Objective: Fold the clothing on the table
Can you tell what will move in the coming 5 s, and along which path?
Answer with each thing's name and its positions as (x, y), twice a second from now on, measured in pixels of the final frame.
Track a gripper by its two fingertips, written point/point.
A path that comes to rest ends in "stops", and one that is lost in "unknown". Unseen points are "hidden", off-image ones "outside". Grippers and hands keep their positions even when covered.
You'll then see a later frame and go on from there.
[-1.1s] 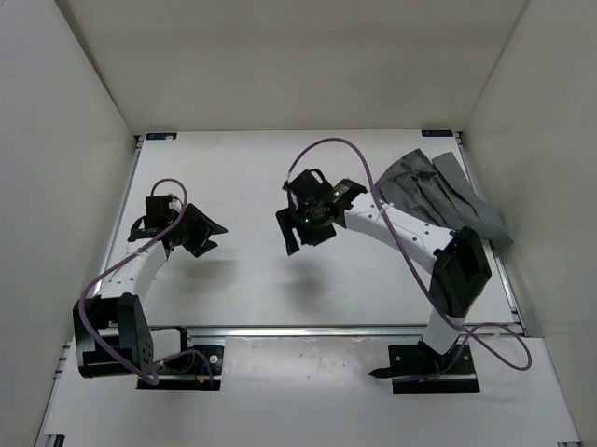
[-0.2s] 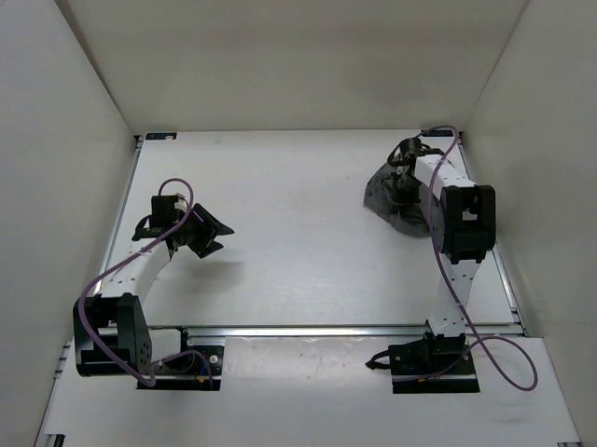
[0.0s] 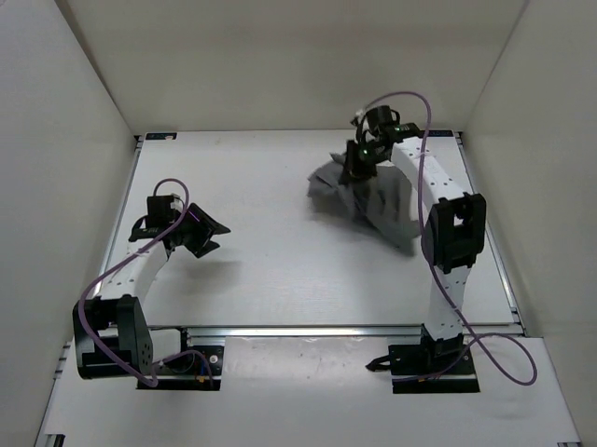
gray pleated skirt: (371, 197) (357, 226) (343, 255) (344, 256) (342, 246) (317, 232) (290, 220) (302, 209) (320, 189) (313, 171) (311, 231)
left gripper: (230, 231)/(219, 245) (254, 239)/(240, 251) (276, 246)/(260, 256) (286, 232)/(271, 239) (282, 233)/(272, 238) (266, 255)/(261, 259) (252, 263)/(247, 267) (230, 200)/(227, 203) (236, 171)/(234, 175) (250, 205)/(247, 209) (254, 257)/(248, 262)
right gripper: (343, 182)/(351, 183) (379, 210)/(394, 217) (412, 237)/(434, 251) (379, 262)/(394, 291) (362, 261)/(370, 280) (355, 253)/(367, 257) (343, 251)/(361, 256) (359, 204)/(362, 208) (378, 179)/(381, 183) (372, 199)/(376, 202) (369, 245)/(376, 250)

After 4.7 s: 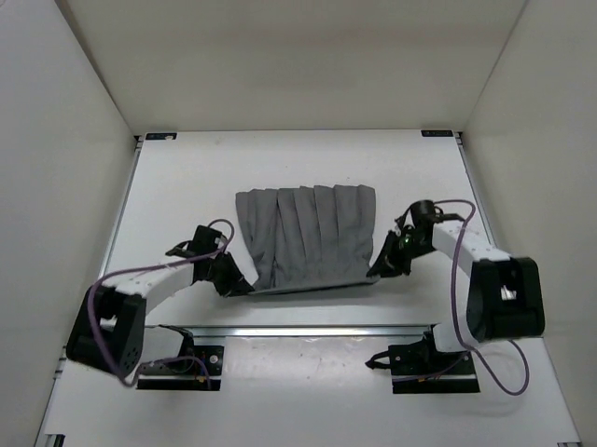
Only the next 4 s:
gray pleated skirt: (308, 237) (315, 225) (319, 217) (318, 215) (332, 220) (314, 223) (298, 222) (299, 215) (300, 209)
left gripper: (255, 290)/(250, 293) (253, 225)/(245, 233) (257, 206)/(246, 217) (266, 241)/(258, 249) (277, 244)/(274, 248) (279, 246)/(276, 250) (269, 244)/(264, 252) (254, 242)/(246, 252) (247, 241)/(239, 251)
right gripper: (367, 274)/(371, 277) (372, 219)/(381, 226) (374, 199)/(387, 209) (370, 224)/(381, 231) (388, 230)/(394, 234) (331, 241)/(338, 245) (287, 249)/(296, 252) (295, 222)/(311, 223) (302, 195)/(324, 196)

